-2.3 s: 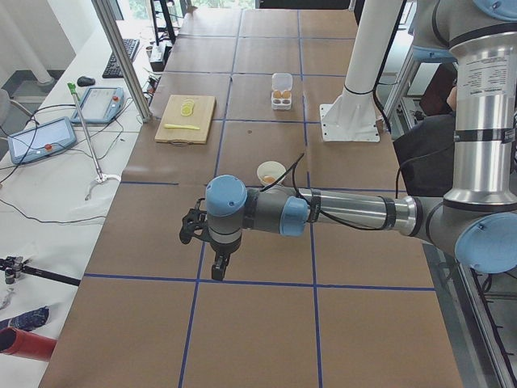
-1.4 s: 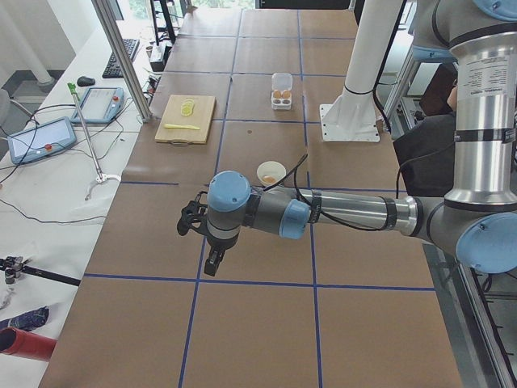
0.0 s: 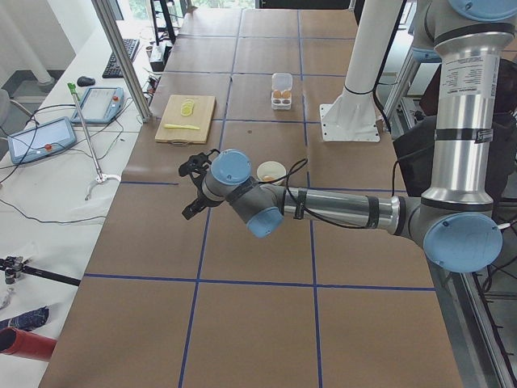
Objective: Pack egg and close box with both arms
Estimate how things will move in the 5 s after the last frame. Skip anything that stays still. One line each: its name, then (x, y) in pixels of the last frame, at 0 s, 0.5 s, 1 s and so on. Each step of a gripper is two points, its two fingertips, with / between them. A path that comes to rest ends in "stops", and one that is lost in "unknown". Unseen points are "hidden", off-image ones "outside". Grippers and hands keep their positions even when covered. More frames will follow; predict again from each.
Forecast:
robot's left gripper: (190, 214)/(212, 198) (212, 187)/(230, 171) (235, 175)/(248, 163) (252, 173)/(261, 159) (265, 174)/(271, 160) (267, 178)/(273, 165) (266, 183)/(272, 170) (266, 182)/(272, 170) (267, 181)/(273, 170) (271, 181)/(276, 170) (272, 179)/(276, 171)

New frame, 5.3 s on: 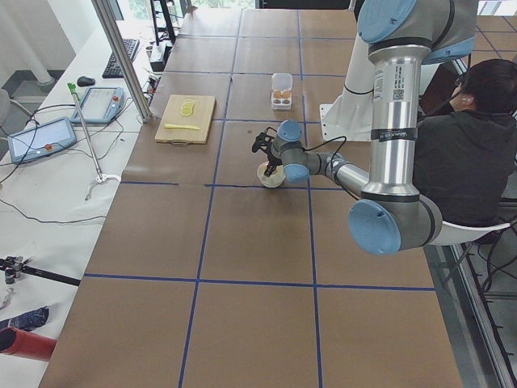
brown egg: (267, 173) (256, 149) (244, 124) (241, 106) (259, 101) (276, 97) (277, 99) (278, 99) (278, 99) hidden hidden
robot's left gripper: (267, 175)/(272, 167) (246, 149)/(254, 143) (237, 108)/(246, 104) (251, 97)/(259, 93) (269, 94)/(277, 91) (277, 93)/(285, 90) (277, 93)/(285, 90) (275, 93)/(289, 87) (270, 92)/(285, 87) (252, 97)/(268, 91) (222, 109)/(239, 100)

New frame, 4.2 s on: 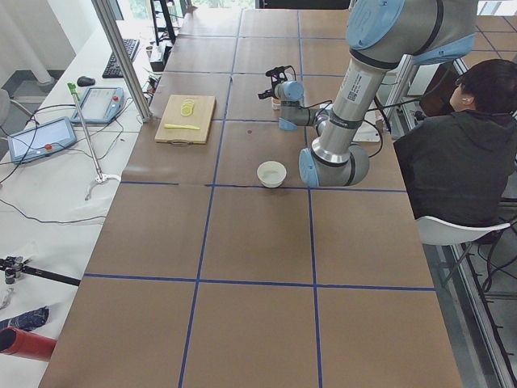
robot's left gripper: (262, 94)/(278, 89) (240, 101)/(256, 94) (202, 120)/(219, 110) (185, 190)/(199, 175) (191, 273)/(203, 247) (211, 292)/(218, 261) (208, 285)/(217, 254) (203, 276)/(213, 245) (199, 272)/(210, 242) stops
robot's right gripper: (266, 9)/(265, 2) (266, 9)/(265, 2) (265, 9)/(263, 2) (256, 6)/outside (251, 9)/(249, 2) (251, 27)/(247, 20) (261, 46)/(260, 41) (269, 71)/(269, 70) (274, 81)/(273, 80) (272, 80)/(272, 79) (264, 68)/(263, 64)

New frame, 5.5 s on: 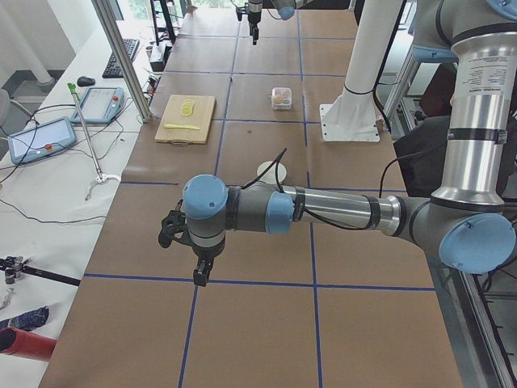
robot's left gripper: (205, 279)/(215, 249) (209, 281)/(218, 251) (218, 282)/(227, 253) (235, 288)/(244, 260) stops
robot's right gripper: (255, 47)/(252, 39) (259, 25)/(258, 16) (260, 17)/(262, 11) stops

